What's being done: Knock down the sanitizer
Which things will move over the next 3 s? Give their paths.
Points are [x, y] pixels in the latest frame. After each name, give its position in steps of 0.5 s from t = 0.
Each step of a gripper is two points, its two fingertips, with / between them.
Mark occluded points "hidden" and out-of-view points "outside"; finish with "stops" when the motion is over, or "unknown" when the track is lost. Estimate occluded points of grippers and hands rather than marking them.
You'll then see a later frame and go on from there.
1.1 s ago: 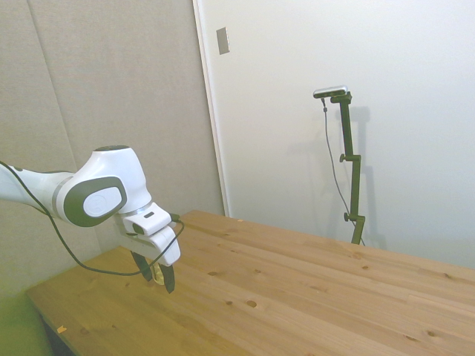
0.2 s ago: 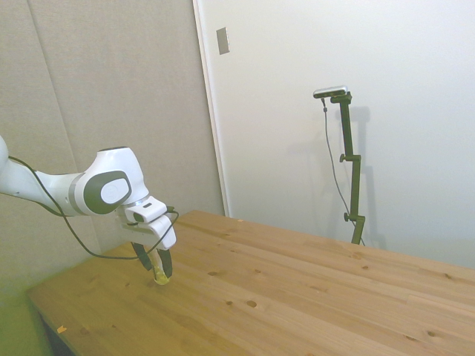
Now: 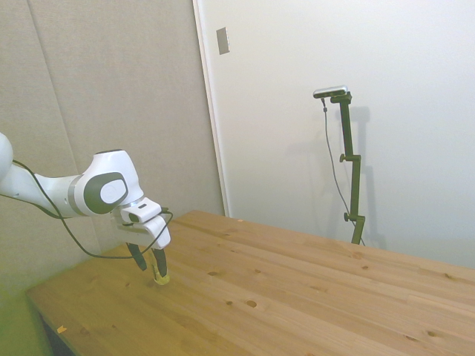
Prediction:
clear sanitizer pump bottle: [157, 258] [157, 258] [157, 258] [158, 257] [171, 256] [191, 259] [191, 259]
gripper: [164, 272]/[146, 266] [161, 270]/[143, 265] [158, 268]/[146, 265] [154, 266]/[149, 264] [165, 253]/[164, 253] [185, 244]/[185, 244] [165, 254]/[165, 254]

